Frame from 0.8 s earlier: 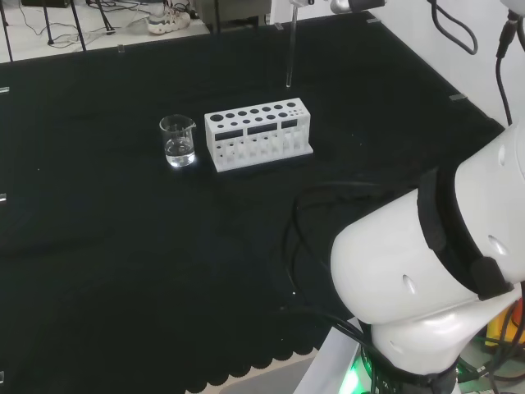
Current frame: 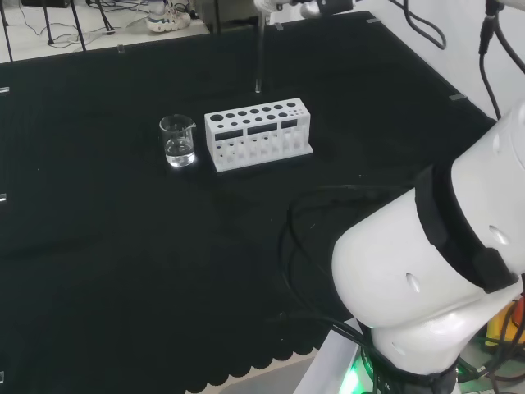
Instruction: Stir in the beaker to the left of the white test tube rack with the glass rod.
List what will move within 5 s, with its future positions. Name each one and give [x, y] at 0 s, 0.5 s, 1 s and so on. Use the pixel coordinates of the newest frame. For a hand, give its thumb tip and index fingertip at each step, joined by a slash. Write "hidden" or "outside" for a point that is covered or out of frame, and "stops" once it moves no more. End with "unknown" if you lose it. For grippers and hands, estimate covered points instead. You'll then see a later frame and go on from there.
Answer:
glass rod: [261, 38] [229, 32] [200, 37] [184, 51] [179, 63] [176, 75] [173, 84] [171, 89] [169, 94] [169, 98] [182, 98]
five-fingered robot hand: [264, 7]/[258, 2] [233, 2]/[226, 0] [204, 6]/[197, 2] [185, 19]/[177, 12] [181, 30]/[171, 24] [178, 43]/[169, 37] [175, 51]/[166, 44] [172, 57]/[162, 50] [168, 63]/[158, 56] [168, 67]/[158, 61] [182, 66]/[172, 60]

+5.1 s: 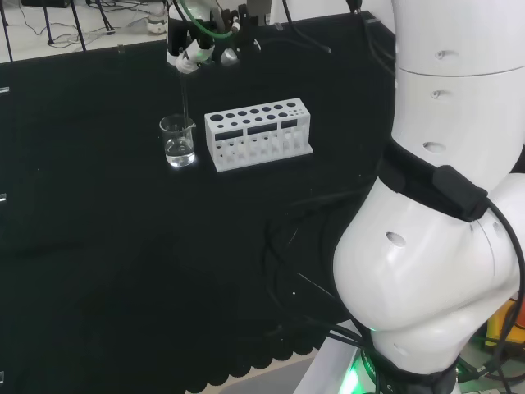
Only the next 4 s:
glass rod: [185, 98] [171, 105] [177, 102] [183, 99] [186, 98] [187, 99] [188, 101] [183, 101] [173, 102]
five-fingered robot hand: [185, 66]/[175, 60] [171, 74]/[162, 68] [178, 70]/[168, 65] [184, 67]/[175, 61] [188, 66]/[178, 61] [189, 67]/[179, 62] [191, 69]/[181, 63] [185, 69]/[175, 64] [175, 70]/[165, 64]

